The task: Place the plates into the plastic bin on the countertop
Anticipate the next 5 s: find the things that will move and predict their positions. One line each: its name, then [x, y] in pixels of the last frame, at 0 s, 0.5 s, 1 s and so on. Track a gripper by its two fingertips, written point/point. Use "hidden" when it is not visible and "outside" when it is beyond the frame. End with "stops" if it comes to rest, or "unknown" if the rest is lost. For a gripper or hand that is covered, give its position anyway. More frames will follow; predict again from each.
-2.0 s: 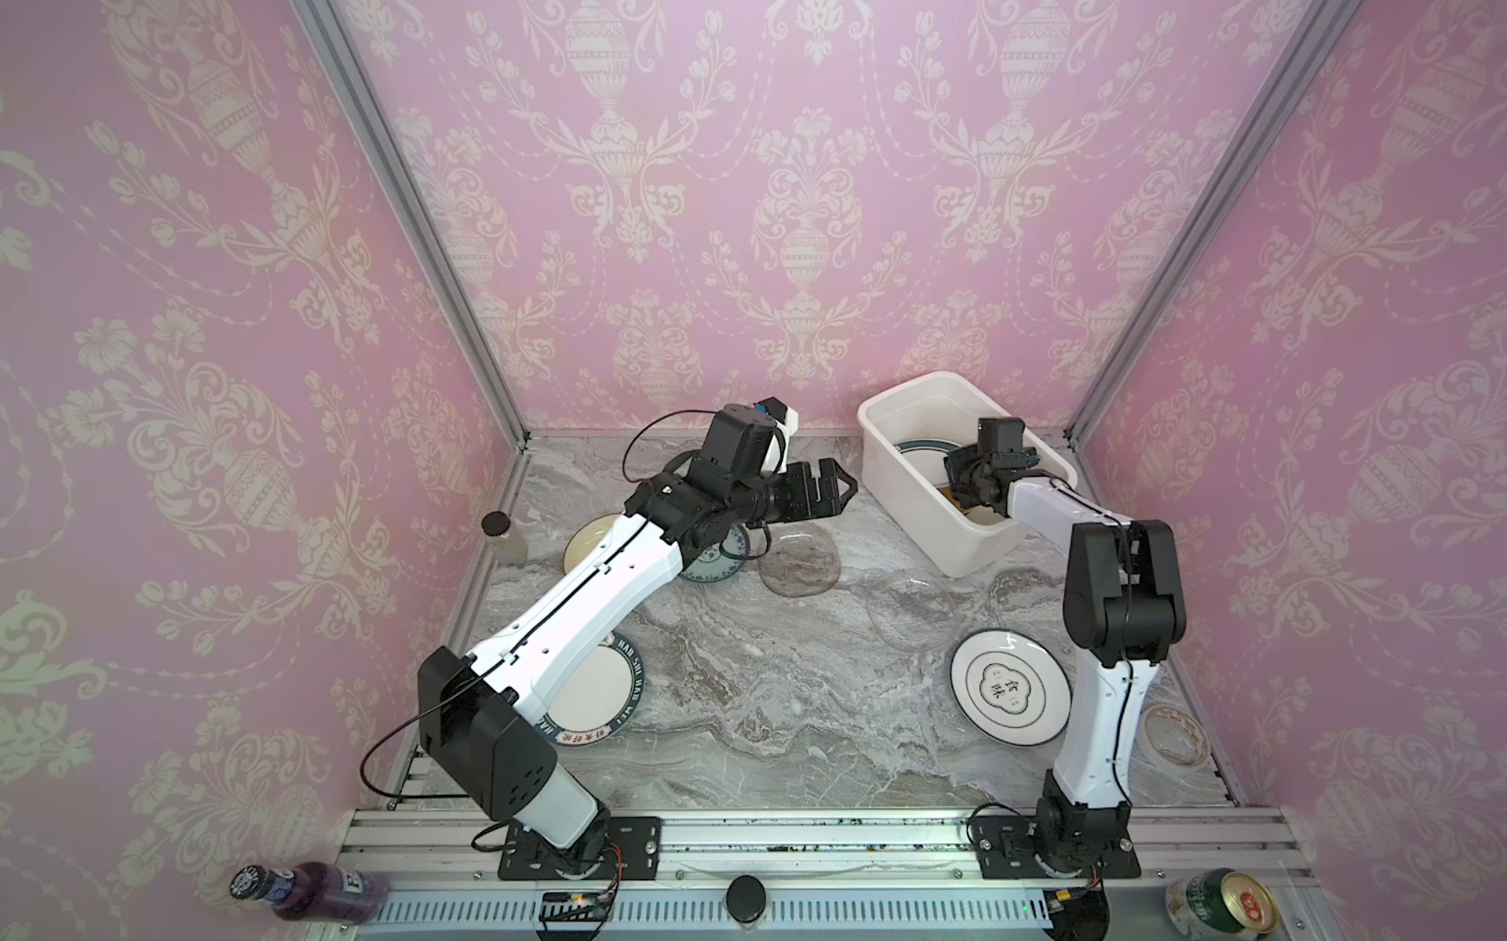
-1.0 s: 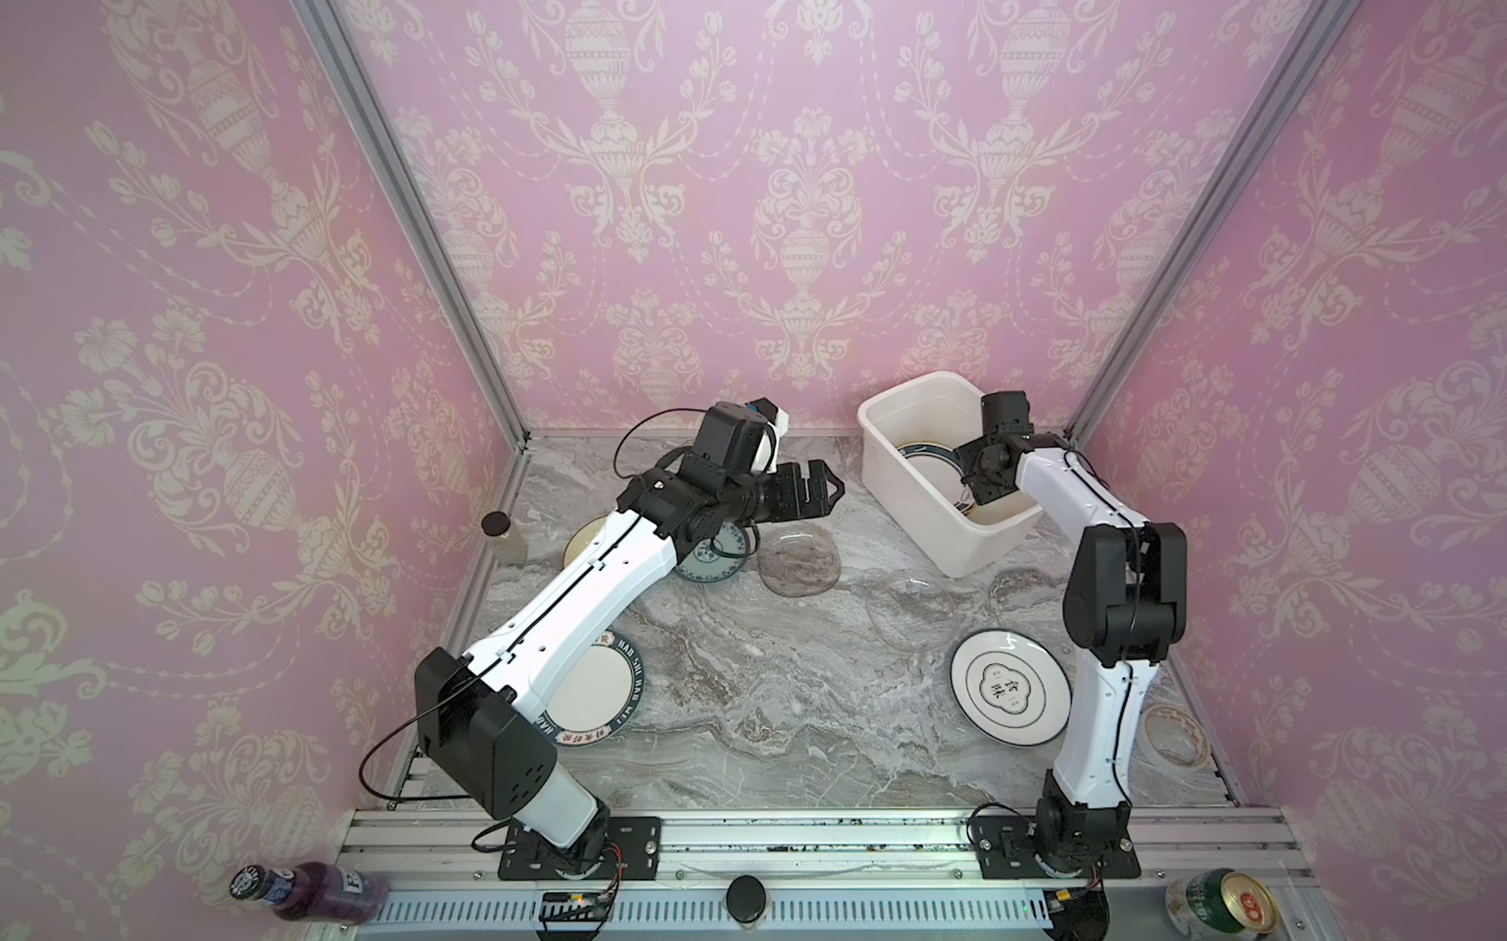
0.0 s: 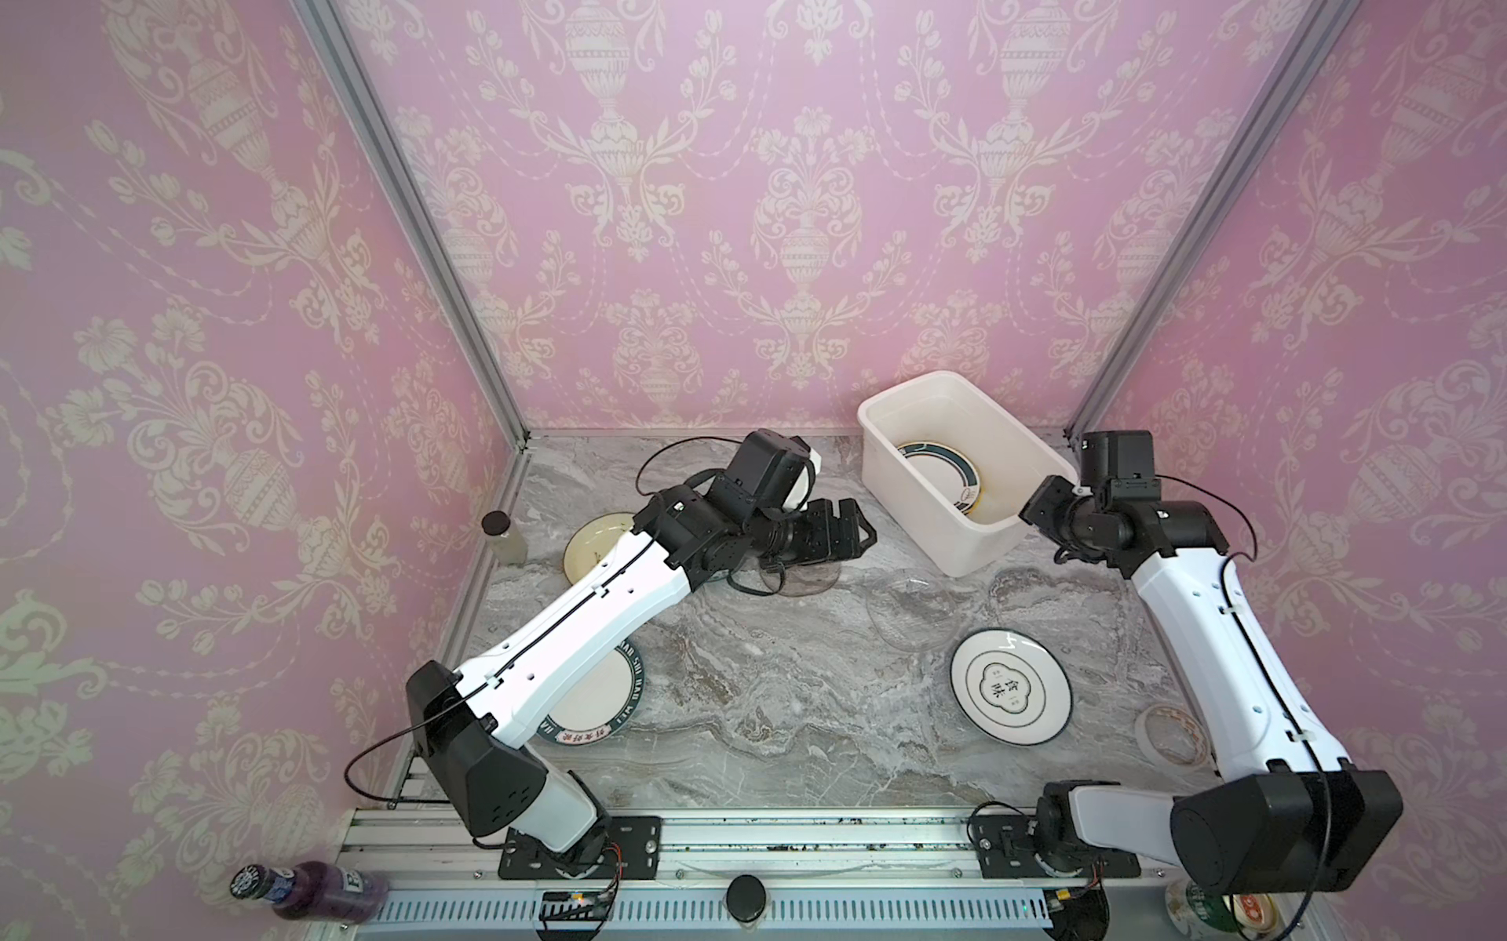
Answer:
white plate with thin dark rim: [1010, 687] [1010, 687] [1010, 687] [1010, 687] [1010, 687] [1010, 687] [1010, 686] [1010, 685] [1011, 682] [1016, 678] [1028, 644]
robot's left gripper: [817, 550]/[874, 538] [866, 658]/[924, 641] [921, 703]/[972, 671] [944, 710]/[989, 675] [951, 710]/[994, 676] [957, 709]/[999, 676] [966, 708]/[1001, 680] [973, 706]/[994, 690] [980, 700]/[986, 696] [986, 696]/[989, 694] [998, 659]/[1002, 657]
robot's right gripper: [1027, 505]/[1059, 526] [1034, 611]/[1076, 634] [1035, 616]/[1080, 651] [1025, 626]/[1064, 663] [1029, 622]/[1065, 660] [1030, 627]/[1066, 665] [1026, 631]/[1062, 669] [1026, 632]/[1061, 669] [1026, 633]/[1062, 669] [1045, 625]/[1084, 665] [1075, 562]/[1108, 607]

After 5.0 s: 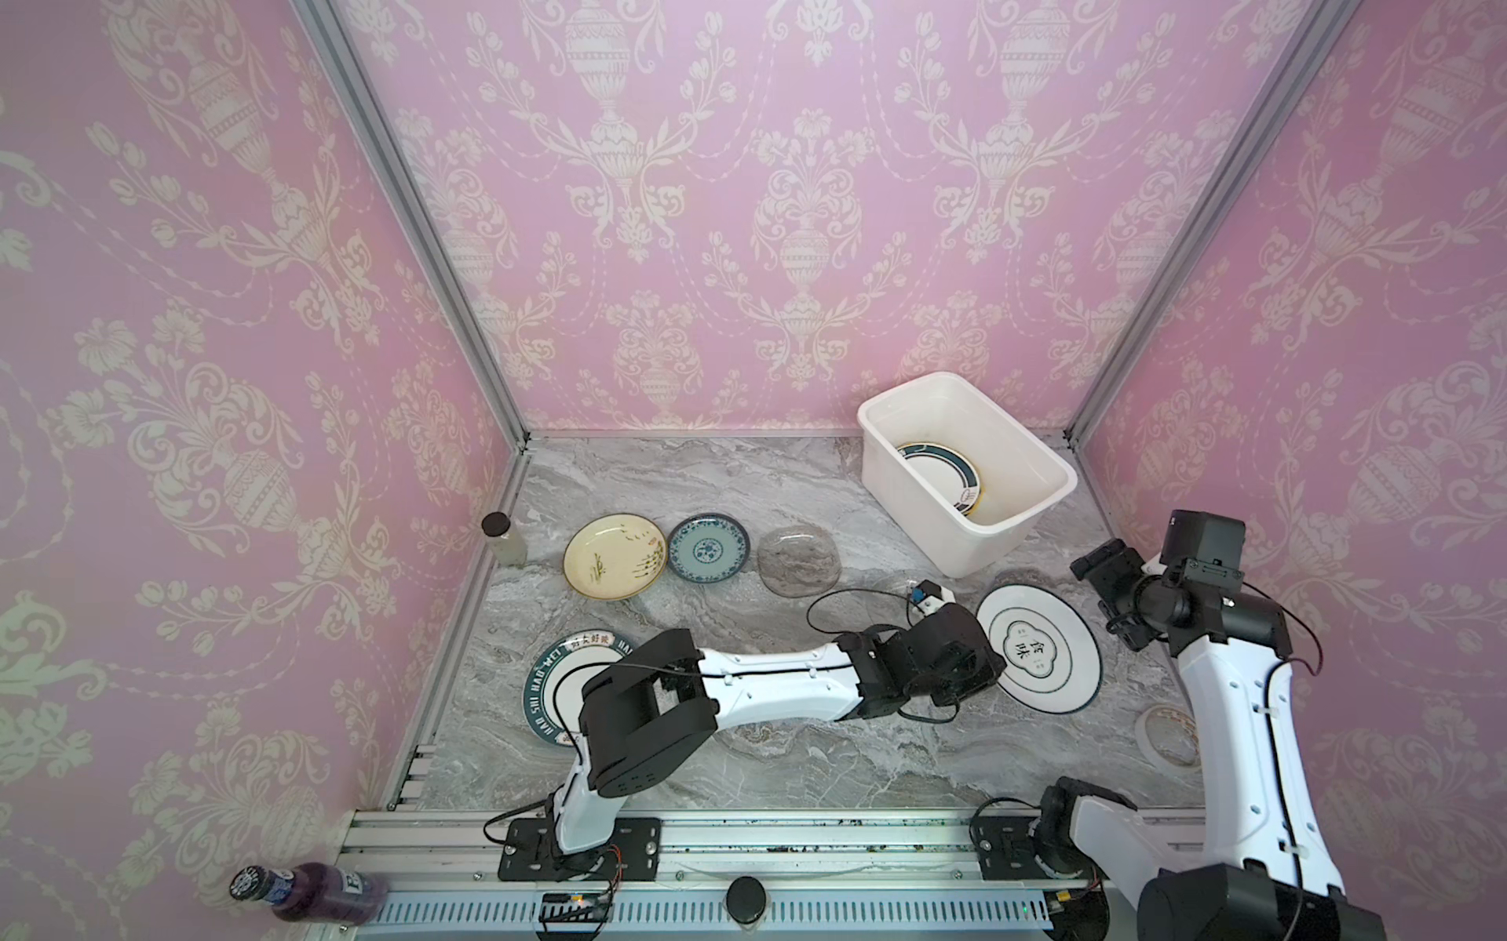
white plate with thin dark rim: [1036, 649] [923, 565] [851, 520] [862, 538] [870, 537] [877, 537] [909, 488] [945, 430] [956, 421] [951, 436] [943, 461]
robot's left gripper: [999, 662]/[1003, 661] [885, 586]/[888, 584] [810, 550]/[812, 548] [819, 561]/[821, 558] [827, 561]/[828, 559] [827, 563]/[835, 549] [771, 545]/[795, 507] [780, 452]/[835, 434] [805, 475]/[862, 461] stops
robot's right gripper: [1076, 563]/[1109, 609] [1031, 509]/[1059, 548] [958, 554]/[969, 575] [920, 548]/[928, 563] [887, 541]/[890, 547] [890, 539]/[892, 542] [913, 512]/[915, 515] [960, 435]/[962, 440] [971, 424]/[972, 429] [958, 442]/[958, 447] [945, 460]/[946, 465]

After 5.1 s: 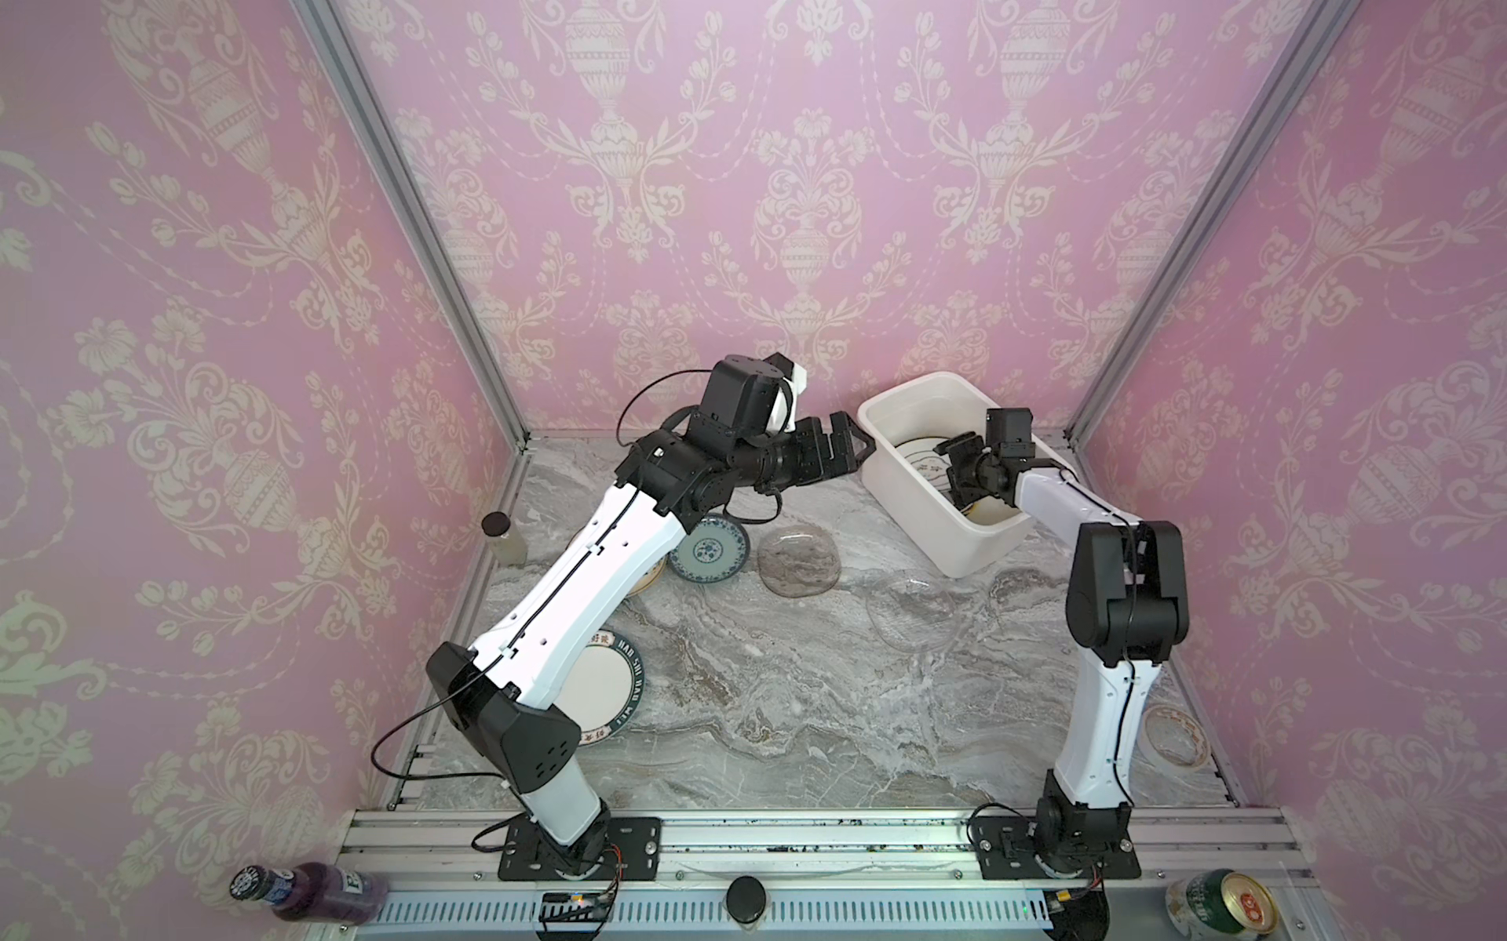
robot's left gripper: [815, 475]/[872, 459] [813, 467]/[870, 450] [814, 465]/[872, 446] [810, 463]/[868, 444] [799, 457]/[856, 436] [758, 469]/[814, 443] [682, 508]/[738, 473] [667, 595]/[715, 549] [642, 621]/[681, 566] [552, 691]/[590, 622] [546, 702]/[586, 633]
robot's right gripper: [945, 462]/[946, 467] [941, 457]/[943, 465] [938, 450]/[947, 481] [932, 464]/[951, 500] [933, 463]/[962, 503] [944, 418]/[981, 457] [899, 416]/[936, 445] [779, 493]/[816, 502] [718, 524]/[753, 530] [626, 674]/[660, 667] [635, 684]/[661, 684]

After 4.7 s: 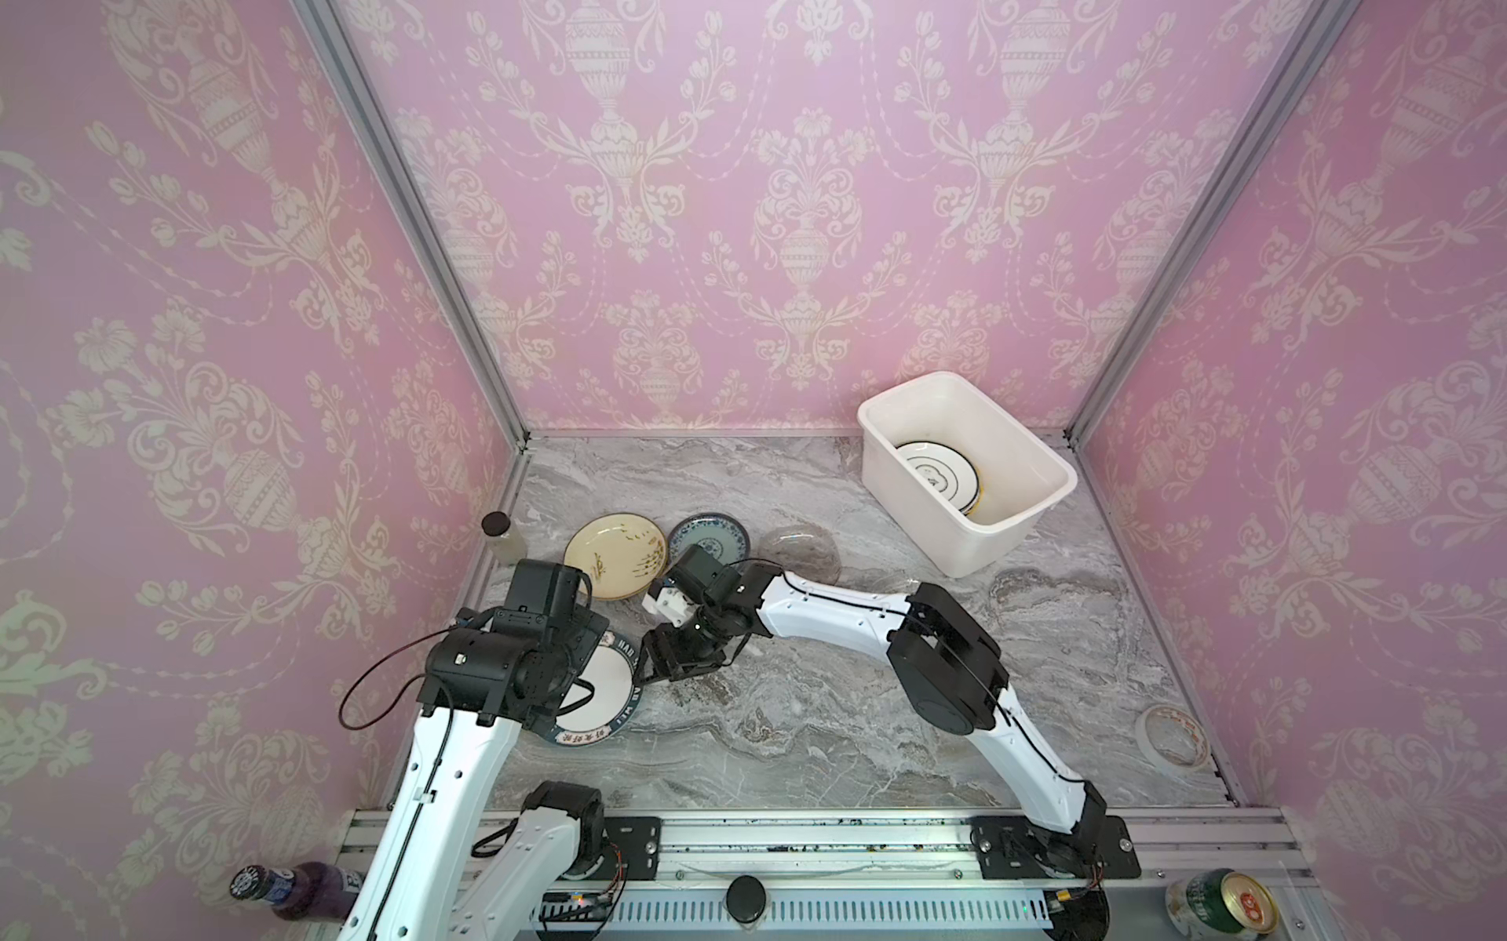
white plate with green lettered rim: [584, 687] [584, 687] [584, 689] [603, 688] [667, 667] [705, 672] [706, 662] [703, 636] [702, 609] [697, 592] [690, 569]
robot's left gripper: [547, 699]/[586, 630] [546, 702]/[586, 632] [546, 701]/[587, 632] [567, 668]/[611, 606] [608, 629]/[663, 589] [632, 687]/[687, 649] [650, 703]/[697, 667] [668, 679]/[698, 654] [679, 641]/[686, 633] [682, 625]/[685, 621] [677, 602]/[678, 598]
robot's right gripper: [635, 683]/[668, 679] [635, 683]/[652, 684] [638, 680]/[643, 681] [648, 677]/[649, 678] [718, 661]/[720, 661] [756, 665]/[757, 666] [757, 653]/[758, 654] [754, 634]/[755, 634] [751, 617]/[752, 618] [746, 606]/[753, 615] [724, 573]/[733, 592]

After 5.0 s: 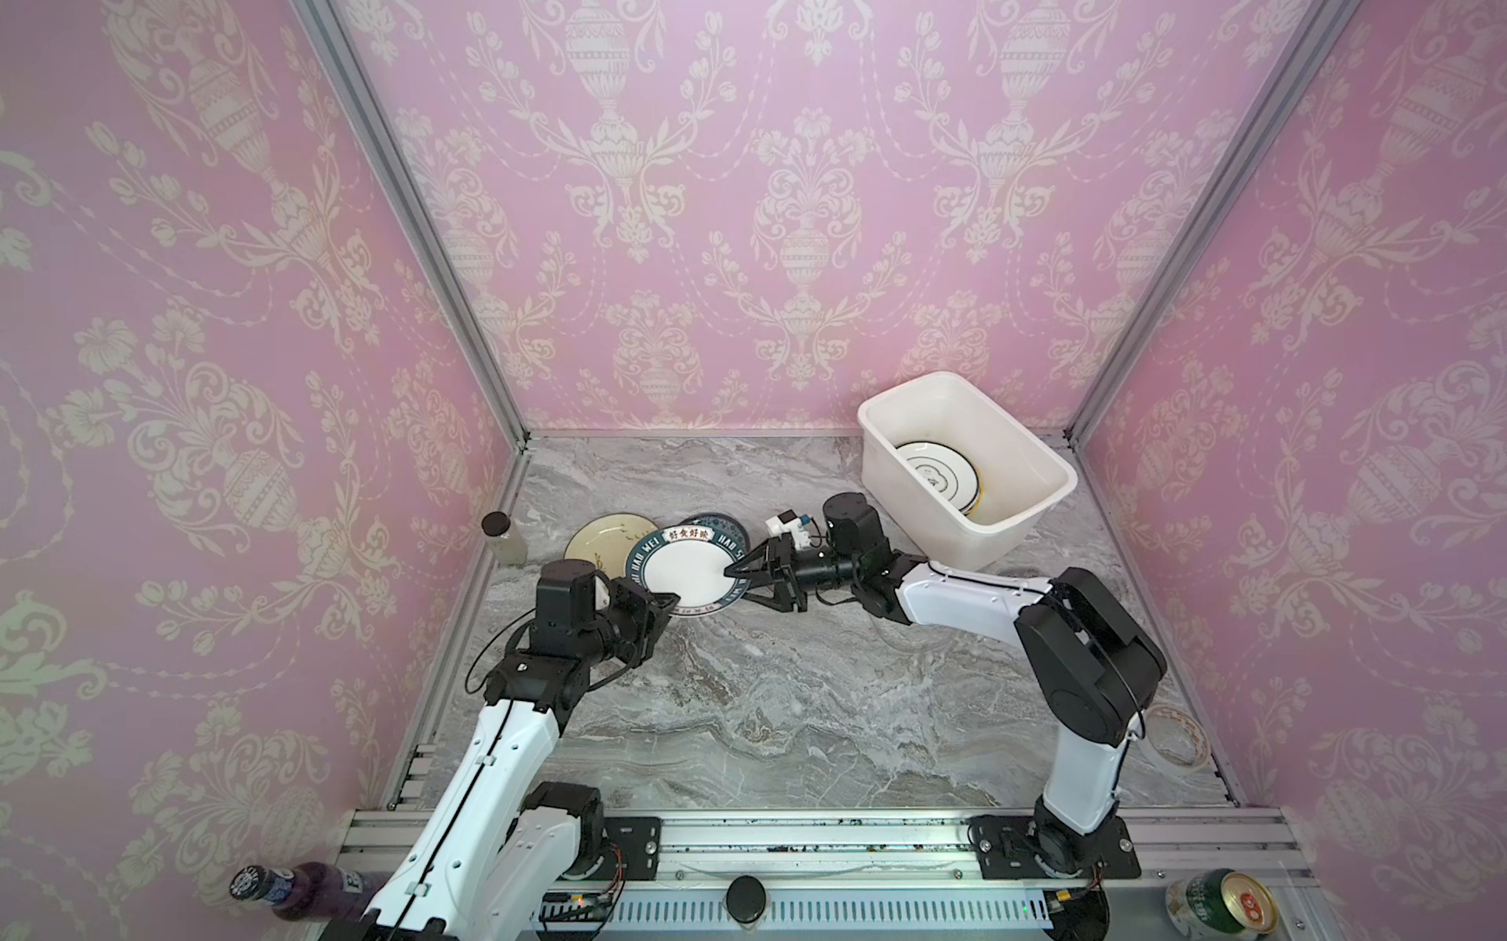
white plate with green lettered rim: [690, 569] [685, 563] [698, 540] [770, 469] [898, 411] [964, 418] [965, 440] [954, 454] [943, 464] stops
robot's left gripper: [677, 602]/[678, 598] [674, 595]/[675, 591] [672, 601]/[678, 572] [665, 552]/[683, 516] [709, 500]/[743, 477] [828, 461]/[879, 461] [854, 520]/[917, 541] [861, 488]/[925, 514] stops
robot's right gripper: [724, 573]/[733, 592] [713, 571]/[714, 573] [721, 563]/[723, 565] [789, 478]/[790, 480] [928, 424]/[929, 426] [994, 438]/[994, 440] [986, 458]/[986, 461] [963, 471]/[963, 474] [948, 479]/[949, 481] [945, 474]/[946, 480] [942, 469]/[954, 501]

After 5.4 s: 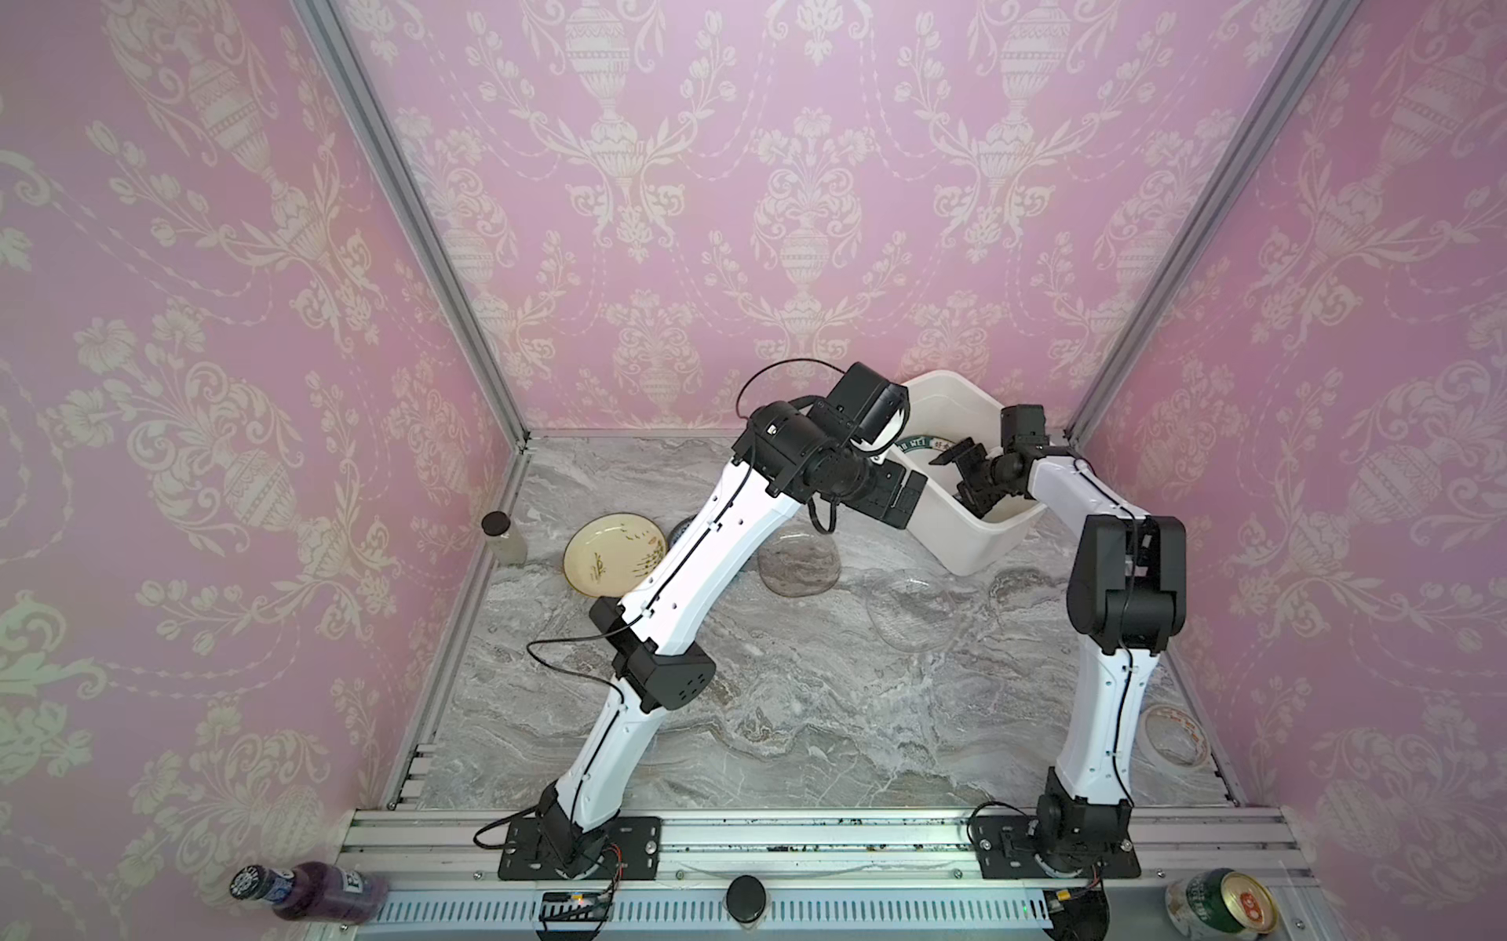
robot's left gripper: [847, 477]/[911, 503] [832, 468]/[896, 490] [824, 463]/[887, 484] [795, 456]/[861, 475] [687, 504]/[762, 517] [582, 589]/[660, 587] [576, 601]/[641, 571] [579, 651]/[615, 598] [583, 641]/[592, 596] [588, 615]/[592, 583] [595, 606]/[600, 582]
robot's right gripper: [934, 464]/[953, 502] [934, 465]/[965, 505] [940, 468]/[977, 504] [943, 431]/[984, 465] [925, 479]/[967, 503] [840, 576]/[886, 578] [728, 598]/[778, 587] [688, 611]/[739, 591] [708, 629]/[758, 607] [720, 637]/[770, 615] [723, 632]/[773, 611]

